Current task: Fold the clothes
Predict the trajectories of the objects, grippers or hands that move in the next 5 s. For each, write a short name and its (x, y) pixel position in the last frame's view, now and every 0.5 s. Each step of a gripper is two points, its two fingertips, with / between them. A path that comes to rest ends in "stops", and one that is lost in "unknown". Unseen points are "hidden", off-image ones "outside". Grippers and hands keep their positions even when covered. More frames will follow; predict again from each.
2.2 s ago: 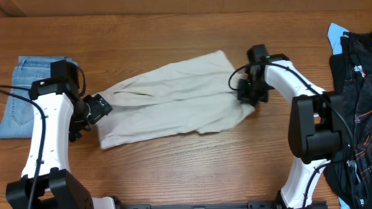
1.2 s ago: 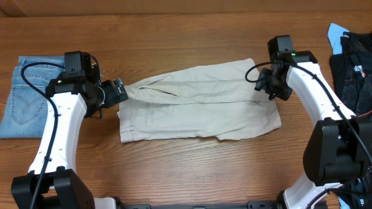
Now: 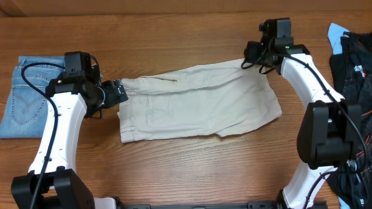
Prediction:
beige shorts: (201, 103) (201, 103) (201, 102) (197, 100) (190, 95) (183, 91) (173, 91) (162, 91) (154, 91) (151, 90) (156, 91)
robot's left gripper: (100, 107)/(125, 95) (104, 85)/(125, 78) (113, 85)/(135, 78) (125, 88)/(129, 86) (101, 61)/(124, 52) (95, 83)/(121, 75) (117, 90)/(129, 84) (110, 94)/(111, 94) (87, 74)/(88, 73) (111, 70)/(113, 70) (122, 71)/(124, 71)
robot's right gripper: (245, 53)/(259, 55) (249, 68)/(267, 71) (249, 78)/(268, 83) (250, 79)/(268, 84) (250, 79)/(269, 84) (250, 80)/(269, 85) (250, 81)/(269, 86) (248, 81)/(268, 87) (218, 82)/(223, 82) (169, 103)/(173, 102) (212, 92)/(216, 92)

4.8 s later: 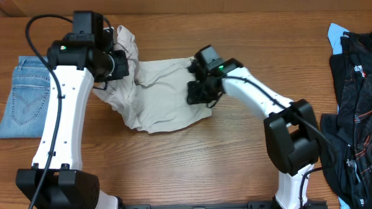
beige shorts: (152, 90) (162, 92) (168, 94) (167, 93) (171, 96) (178, 101) (180, 102) (182, 102) (184, 103) (189, 106) (192, 109)
robot's left gripper: (121, 71)/(122, 71) (138, 71)/(139, 71) (160, 69)/(176, 66) (128, 72)/(144, 67) (126, 74)/(143, 69) (125, 76)/(143, 71) (123, 55)/(142, 51) (124, 44)/(140, 42) (139, 84)/(151, 84) (143, 114)/(153, 112) (144, 85)/(166, 80)
robot's right gripper: (188, 101)/(192, 100) (214, 95)/(219, 95) (214, 96)/(219, 96) (204, 75)/(215, 75) (194, 106)/(196, 106) (216, 118)/(224, 117) (219, 115)/(227, 115) (215, 102)/(225, 103) (197, 117)/(206, 117) (220, 101)/(228, 102) (221, 101)/(230, 102)

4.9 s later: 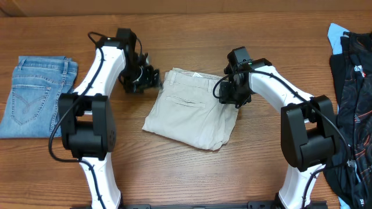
beige shorts: (192, 109) (193, 109) (193, 109) (155, 100) (87, 93) (56, 93) (51, 94) (46, 95) (43, 96) stops
robot's left gripper: (144, 91)/(163, 86) (156, 84)/(176, 80) (175, 87)/(185, 86) (159, 85)/(161, 85) (60, 77)/(62, 77) (20, 66)/(22, 65) outside/(14, 68) (41, 49)/(70, 42) (119, 64)/(147, 65) (115, 73)/(150, 78) (86, 108)/(123, 108)
robot's right gripper: (221, 101)/(230, 102) (222, 102)/(231, 102) (223, 103)/(232, 104) (239, 86)/(251, 88) (255, 72)/(269, 75) (255, 73)/(269, 75) (255, 73)/(269, 76) (252, 72)/(270, 75) (242, 63)/(270, 65) (256, 71)/(286, 76) (266, 103)/(297, 108)

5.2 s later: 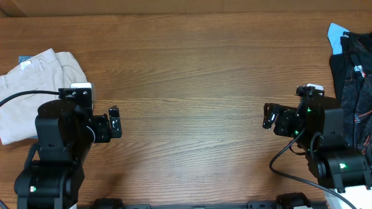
robot's left gripper: (78, 110)/(116, 108) (82, 107)/(119, 106) (90, 107)/(124, 106) (97, 110)/(129, 109) (101, 113)/(131, 113) (101, 113)/(131, 113) (98, 111)/(129, 110) (81, 120)/(118, 121) (96, 129)/(129, 131) (100, 122)/(132, 124) (100, 122)/(132, 124)
robot's right gripper: (265, 106)/(296, 111) (260, 108)/(290, 113) (275, 114)/(307, 118) (265, 116)/(296, 111) (256, 121)/(286, 115) stops

